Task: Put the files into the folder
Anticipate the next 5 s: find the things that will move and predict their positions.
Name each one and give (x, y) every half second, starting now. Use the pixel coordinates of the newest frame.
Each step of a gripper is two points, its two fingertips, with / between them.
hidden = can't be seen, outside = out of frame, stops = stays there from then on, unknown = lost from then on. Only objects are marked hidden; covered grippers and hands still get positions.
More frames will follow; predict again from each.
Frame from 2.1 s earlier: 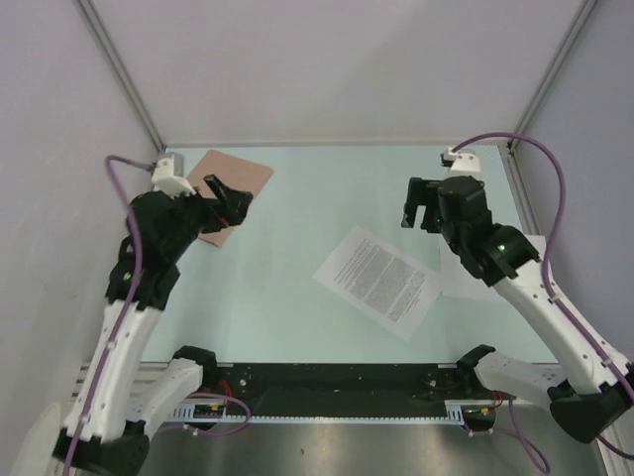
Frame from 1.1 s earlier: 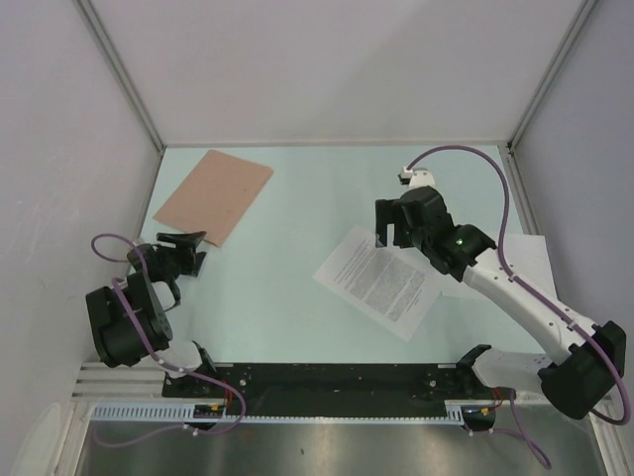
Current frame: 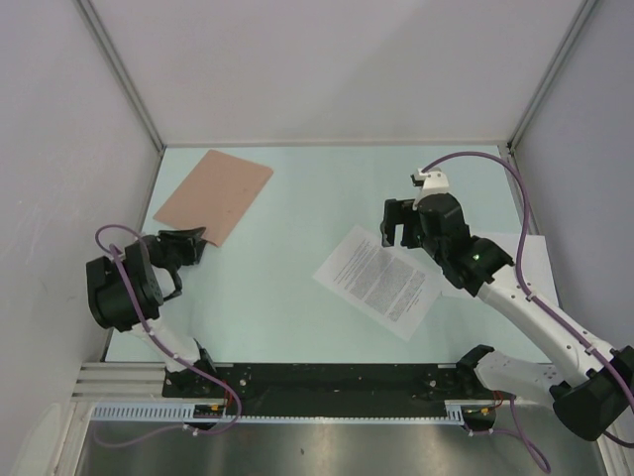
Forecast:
salmon folder with metal clip: (214, 197) (215, 195) (216, 184) (269, 199) (282, 215) (283, 217) (284, 219) (279, 227) (273, 235) (251, 244) (246, 245)
robot's left gripper: (204, 240)/(203, 228) (207, 231)/(207, 227) (224, 202)/(224, 202) (282, 243)/(282, 243) (299, 260)/(299, 260) (301, 264)/(301, 264) (299, 266)/(299, 266) (299, 268)/(300, 268) (289, 254)/(314, 260) (235, 226)/(251, 217) (221, 244)/(235, 233)
robot's right gripper: (383, 225)/(419, 221) (382, 225)/(418, 221) (374, 232)/(409, 227) (390, 221)/(421, 229) (366, 194)/(390, 206) (354, 194)/(376, 203) (360, 195)/(384, 201) (345, 207)/(361, 211) (343, 221)/(343, 221) (313, 225)/(313, 225) (310, 201)/(334, 198)

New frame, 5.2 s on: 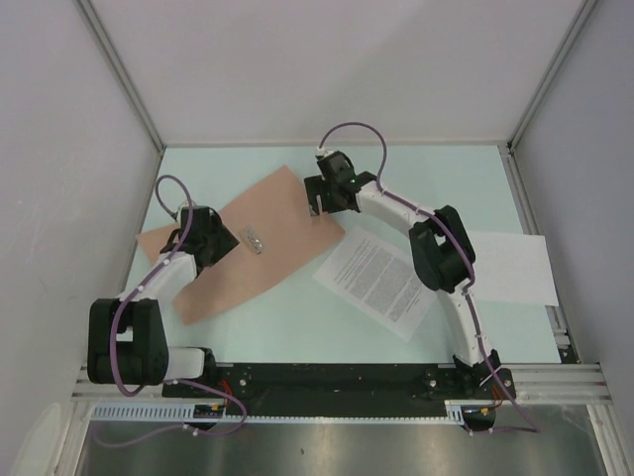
robot's left gripper: (222, 252)/(235, 240) (217, 266)/(230, 253) (214, 266)/(226, 252) (223, 238)/(235, 226) (233, 239)/(241, 232) (239, 231)/(239, 230) (239, 230)/(239, 230) (239, 230)/(239, 230) (238, 232)/(238, 232) (233, 243)/(241, 236) (236, 242)/(246, 233)
robot's right gripper: (313, 212)/(339, 206) (305, 233)/(318, 231) (308, 224)/(323, 224) (270, 235)/(286, 233) (270, 244)/(274, 244) (264, 248)/(269, 249) (256, 250)/(259, 251) (255, 249)/(256, 249) (257, 250)/(257, 250) stops

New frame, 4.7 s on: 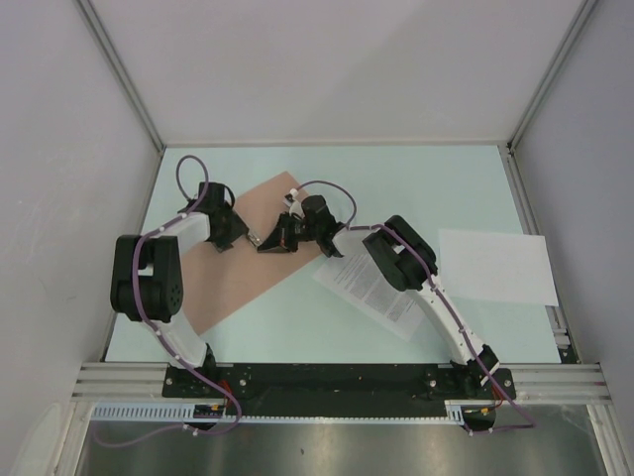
salmon folder with metal clip: (242, 249) (244, 250) (243, 249) (243, 249) (243, 249) (242, 249) (241, 249) (242, 246) (259, 243) (264, 244) (269, 243)
robot's left gripper: (232, 245)/(246, 234) (240, 237)/(244, 234) (243, 234)/(243, 234) (243, 234)/(243, 234) (243, 234)/(243, 234) (232, 237)/(242, 230) (243, 258)/(243, 258) (242, 255)/(242, 255) (252, 257)/(252, 257) (263, 269)/(263, 269) (262, 268)/(262, 268)
robot's right gripper: (260, 249)/(260, 249) (261, 250)/(261, 250) (259, 246)/(262, 247) (259, 248)/(261, 249) (259, 251)/(259, 251) (261, 251)/(261, 251) (263, 248)/(263, 248) (266, 243)/(266, 243) (273, 249)/(273, 249) (278, 253)/(278, 253) (280, 252)/(280, 252)

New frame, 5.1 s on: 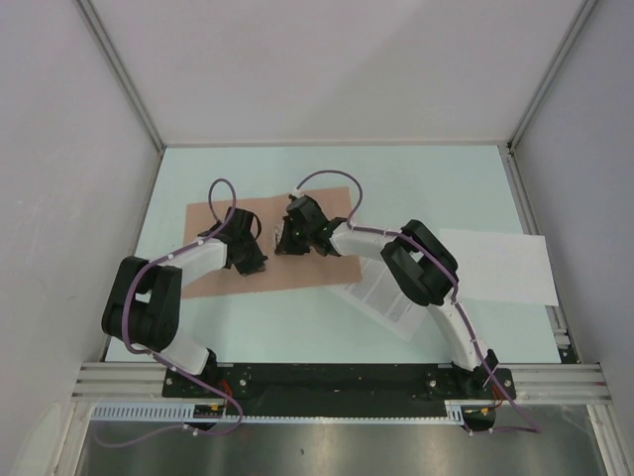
salmon folder with metal clip: (270, 243) (273, 245) (274, 246) (281, 247) (284, 249) stops
robot's left gripper: (262, 268)/(262, 268) (265, 269)/(265, 269) (273, 266)/(273, 266) (273, 266)/(273, 266) (276, 268)/(276, 268) (279, 275)/(279, 275) stops
robot's right gripper: (280, 252)/(280, 252) (281, 255)/(281, 255) (285, 256)/(285, 256) (293, 256)/(293, 256) (295, 255)/(300, 256) (285, 264)/(288, 265) (289, 261)/(289, 261) (286, 260)/(287, 261) (286, 261)/(286, 261) (292, 263)/(292, 263) (294, 264)/(294, 264)

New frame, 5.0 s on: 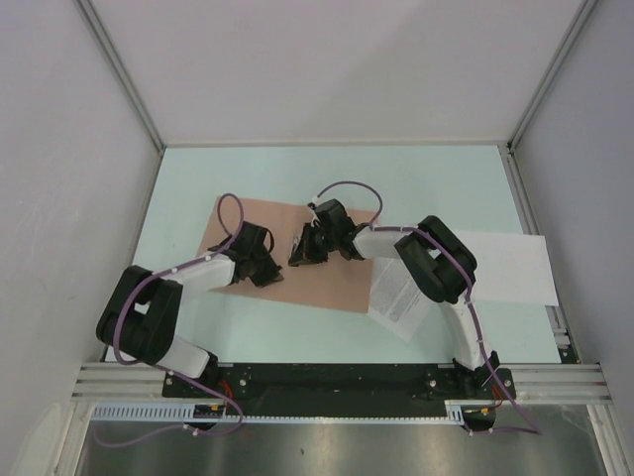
salmon folder with metal clip: (287, 253) (290, 253) (290, 263) (289, 272) (289, 272) (289, 272) (288, 273) (287, 273) (285, 272) (284, 274) (280, 276)
robot's left gripper: (281, 278)/(281, 278) (287, 273)/(287, 273) (279, 270)/(284, 266) (281, 232)/(291, 227) (281, 249)/(287, 247) (285, 256)/(287, 255) (283, 256)/(283, 256) (282, 256)/(282, 256) (282, 255)/(282, 255) (284, 254)/(284, 254) (263, 251)/(276, 249)
robot's right gripper: (294, 264)/(294, 264) (300, 266)/(300, 266) (299, 266)/(299, 266) (296, 279)/(296, 279) (296, 279)/(296, 279) (296, 279)/(296, 279) (294, 278)/(295, 278) (298, 278)/(298, 278) (299, 278)/(299, 278) (302, 269)/(302, 269) (303, 268)/(304, 268)

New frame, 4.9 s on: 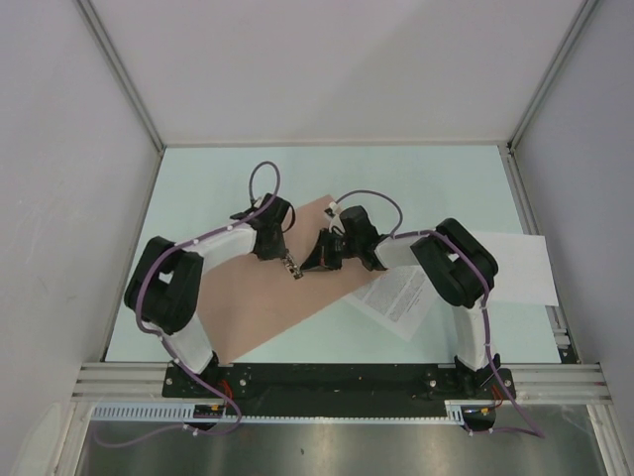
salmon folder with metal clip: (280, 276) (280, 276) (280, 276) (280, 276) (280, 276) (278, 274) (269, 267) stops
robot's left gripper: (272, 256)/(280, 254) (251, 239)/(268, 235) (230, 239)/(256, 234) (249, 264)/(275, 259) (322, 296)/(347, 299) (319, 292)/(345, 291) (305, 289)/(332, 291) (363, 289)/(386, 294) (363, 286)/(387, 289) stops
robot's right gripper: (302, 268)/(302, 268) (291, 269)/(304, 274) (248, 248)/(261, 248) (263, 236)/(281, 236) (388, 242)/(415, 248) (425, 282)/(448, 296) (418, 287)/(440, 302) (416, 287)/(437, 301) (407, 280)/(428, 295) (405, 279)/(424, 295) (416, 299)/(437, 319)

